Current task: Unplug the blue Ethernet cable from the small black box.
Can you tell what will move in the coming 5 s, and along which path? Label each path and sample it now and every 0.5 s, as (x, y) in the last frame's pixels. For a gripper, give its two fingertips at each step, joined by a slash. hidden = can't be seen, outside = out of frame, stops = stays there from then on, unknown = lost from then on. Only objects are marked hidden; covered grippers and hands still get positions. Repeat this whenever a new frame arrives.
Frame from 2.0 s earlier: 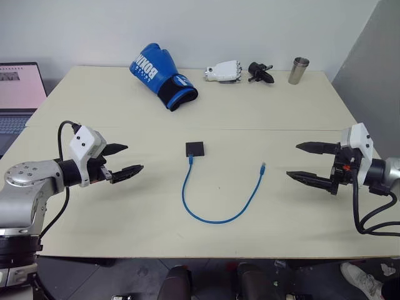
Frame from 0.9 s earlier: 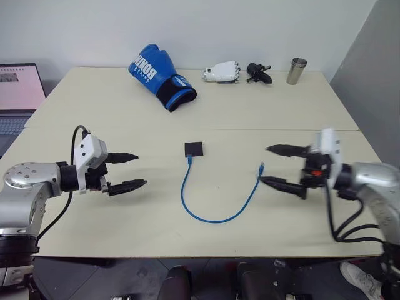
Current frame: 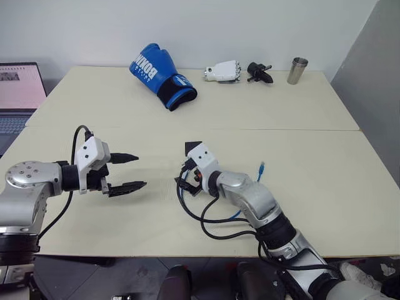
small black box: (194, 149) (194, 149) (194, 149) (194, 149) (194, 149) (198, 150) (206, 152) (209, 155) (210, 156) (210, 156) (209, 151)
blue Ethernet cable: (221, 193) (221, 193) (221, 193) (221, 193) (221, 193) (230, 192) (250, 192) (263, 191) (269, 193) (268, 193) (271, 189)
left gripper: (139, 158)/(147, 182) (141, 156)/(149, 181) (144, 154)/(152, 178) (143, 154)/(152, 179) (141, 153)/(149, 177) (140, 151)/(149, 176) (141, 151)/(149, 175) (146, 152)/(154, 176) (149, 154)/(156, 178) (151, 154)/(160, 178) (156, 154)/(164, 174)
right gripper: (193, 161)/(174, 179) (194, 166)/(176, 181) (211, 164)/(202, 170) (197, 164)/(188, 171) (188, 169)/(178, 175) (195, 170)/(189, 173) (220, 169)/(216, 172) (229, 163)/(224, 169) (224, 150)/(216, 163) (222, 162)/(216, 170) (222, 160)/(219, 164)

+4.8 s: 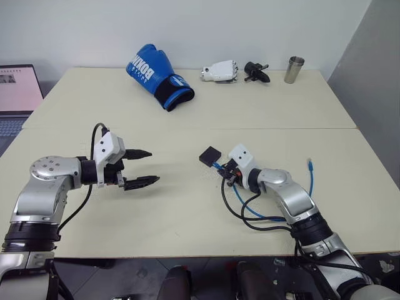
small black box: (210, 156) (208, 144) (196, 147) (190, 148) (189, 148) (193, 150) (193, 150) (193, 152) stops
blue Ethernet cable: (268, 193) (275, 183) (275, 177) (274, 174) (274, 174) (275, 176) (276, 177) stops
left gripper: (152, 154)/(160, 178) (163, 153)/(170, 168) (182, 149)/(187, 156) (187, 150)/(191, 153) (189, 151)/(192, 153) (192, 151)/(195, 155) (192, 150)/(195, 156) (192, 151)/(194, 158) stops
right gripper: (221, 166)/(217, 171) (224, 152)/(222, 155) (215, 149)/(216, 154) (211, 149)/(212, 154) (210, 147)/(210, 155) (216, 148)/(213, 160) (220, 151)/(215, 164) (218, 155)/(213, 169) (212, 155)/(209, 168) (211, 154)/(207, 166) (210, 153)/(206, 164)

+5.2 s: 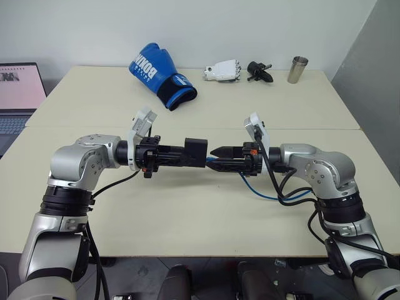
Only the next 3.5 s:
small black box: (196, 152) (194, 152) (192, 152) (173, 141) (173, 130) (150, 131) (145, 141) (145, 142)
blue Ethernet cable: (276, 179) (276, 180) (276, 181) (288, 176) (296, 174) stops
left gripper: (194, 152)/(197, 159) (193, 152)/(195, 158) (191, 151)/(193, 157) (173, 142)/(175, 147) (173, 130)/(177, 135) (148, 131)/(153, 134) (142, 142)/(150, 145) (136, 145)/(154, 151)
right gripper: (210, 152)/(206, 164) (210, 156)/(207, 163) (211, 159)/(209, 162) (238, 142)/(237, 144) (245, 119)/(231, 133) (223, 127)/(211, 150) (224, 135)/(214, 159) (224, 136)/(213, 159)

